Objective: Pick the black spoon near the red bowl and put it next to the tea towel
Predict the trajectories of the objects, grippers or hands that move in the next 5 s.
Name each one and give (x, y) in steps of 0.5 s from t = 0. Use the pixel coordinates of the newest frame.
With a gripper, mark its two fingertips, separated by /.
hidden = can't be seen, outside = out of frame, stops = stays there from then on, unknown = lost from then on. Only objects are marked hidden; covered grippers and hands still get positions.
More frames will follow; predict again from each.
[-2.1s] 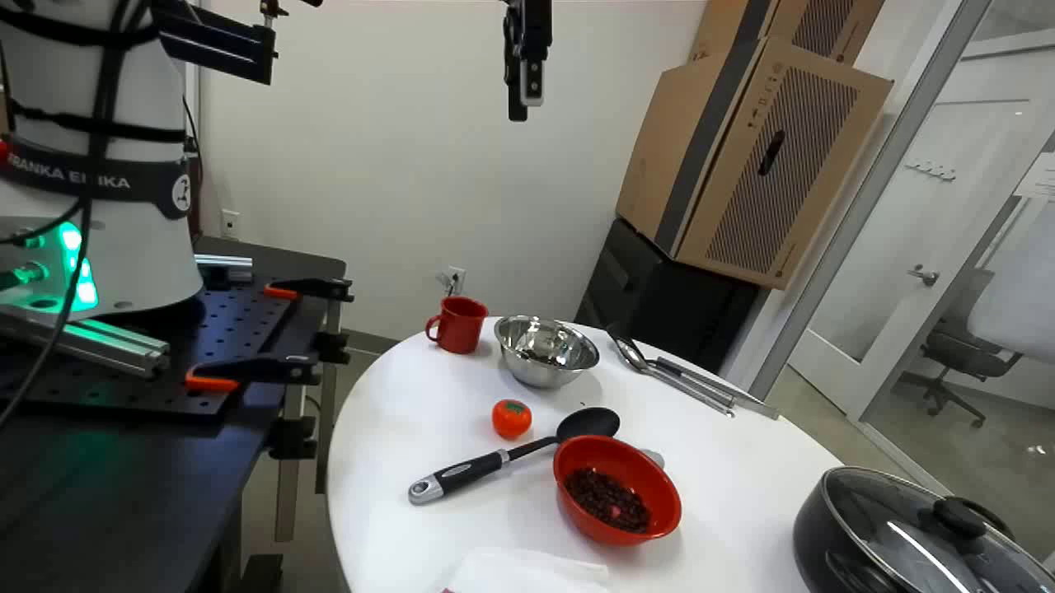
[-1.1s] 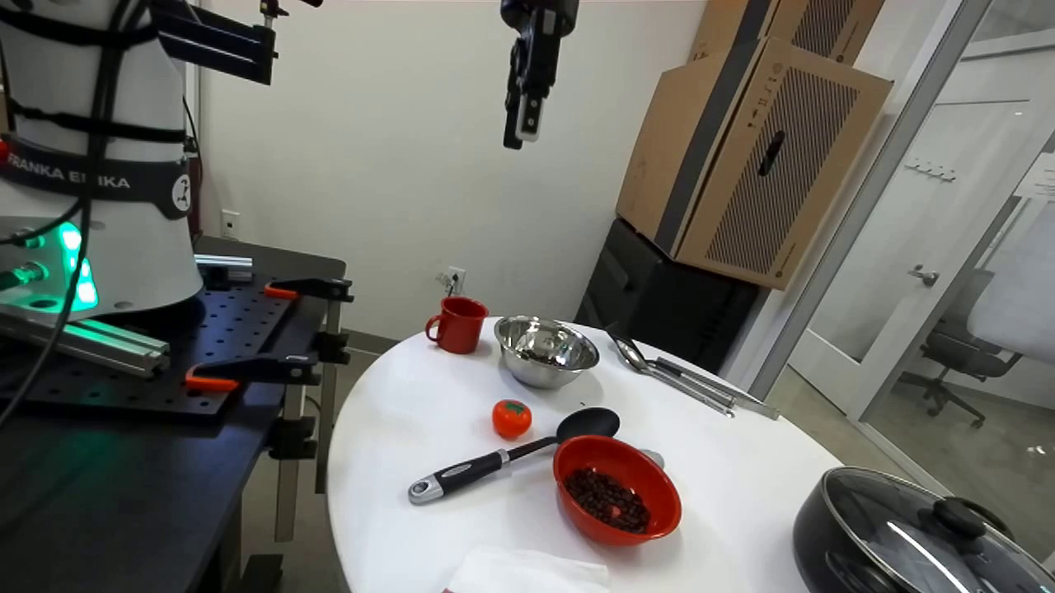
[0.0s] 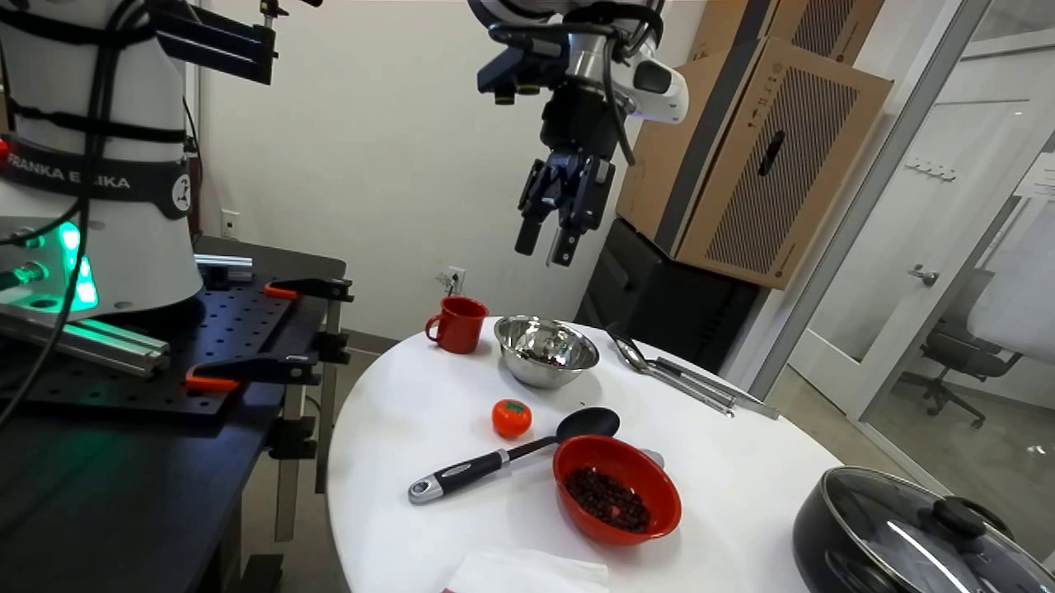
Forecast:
black serving spoon: (521, 451) (521, 451) (521, 451) (521, 451) (521, 451) (521, 451) (523, 453) (525, 455) (527, 458) (528, 442) (544, 409)
small grey shaker: (641, 464) (641, 464) (641, 464) (641, 464) (641, 464) (641, 464) (655, 468) (677, 474) (698, 480) (719, 467) (729, 448)
gripper: (558, 271)/(526, 257) (523, 317)/(498, 285) (480, 391)/(452, 343) (495, 451)/(464, 402) (489, 459)/(460, 409) (467, 492)/(438, 440) (460, 508)/(432, 458) (459, 507)/(446, 482) (460, 503)/(450, 485) (466, 488)/(455, 471) (482, 460)/(470, 444)

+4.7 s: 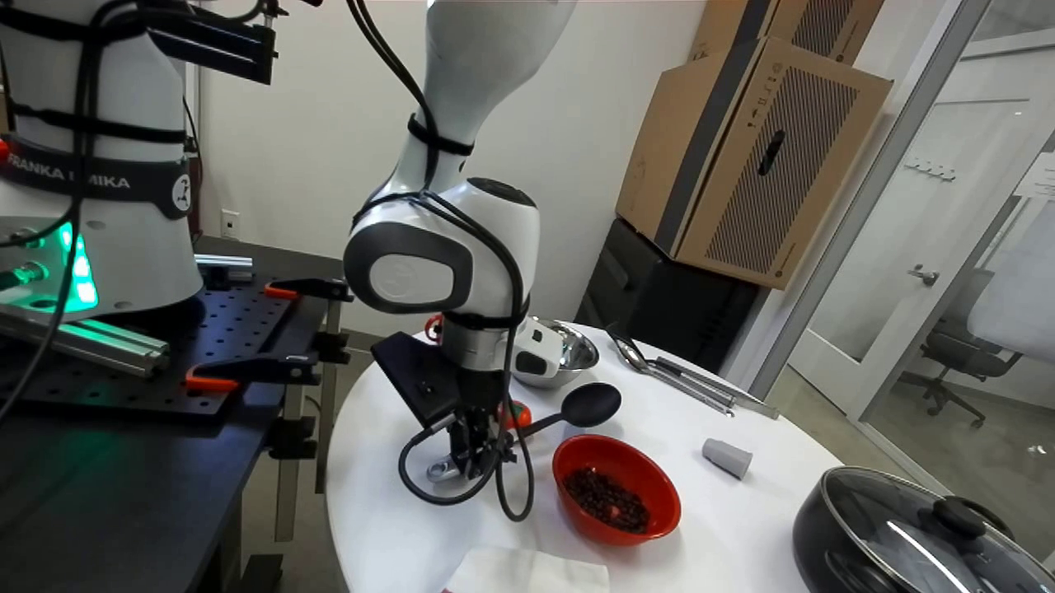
black serving spoon: (531, 430) (556, 391) (580, 396) (605, 404) (602, 414) (591, 454) (592, 481) (589, 509) (574, 521) (575, 537) (573, 539)
small grey shaker: (727, 458) (730, 439) (726, 427) (721, 416) (721, 416) (727, 424) (729, 432) stops
gripper: (471, 477)/(459, 461) (493, 438)/(483, 422) (485, 412)/(482, 393) (495, 406)/(499, 387) (491, 406)/(497, 387) (473, 402)/(487, 387) (476, 413)/(493, 400) (472, 441)/(490, 428) (464, 456)/(482, 443) (473, 480)/(491, 468) (470, 496)/(501, 475)

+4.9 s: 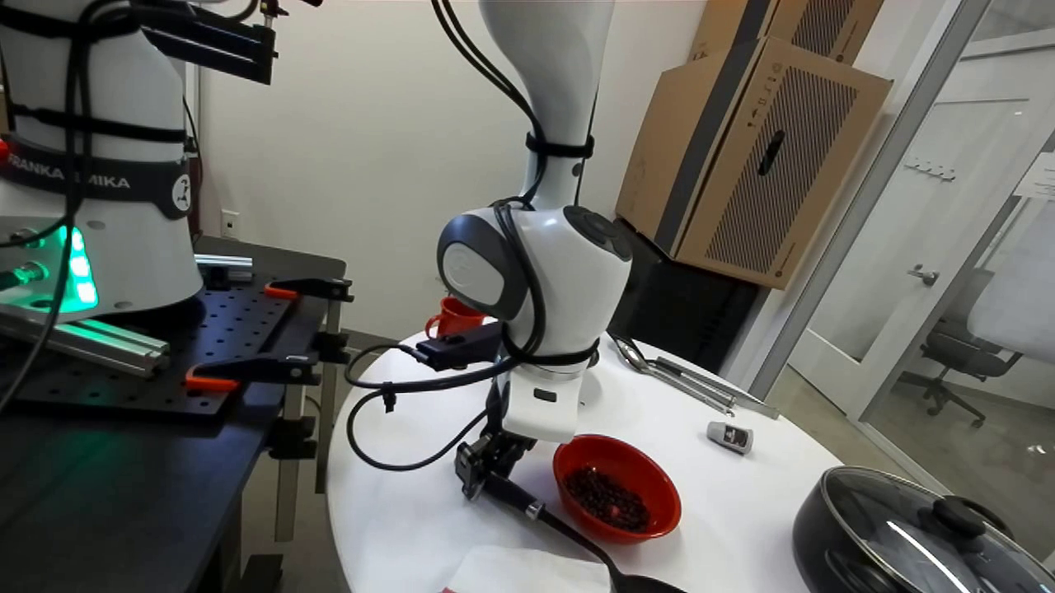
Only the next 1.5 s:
gripper: (471, 495)/(499, 476) (467, 497)/(517, 465) (494, 468)/(541, 435) (514, 424)/(560, 386)

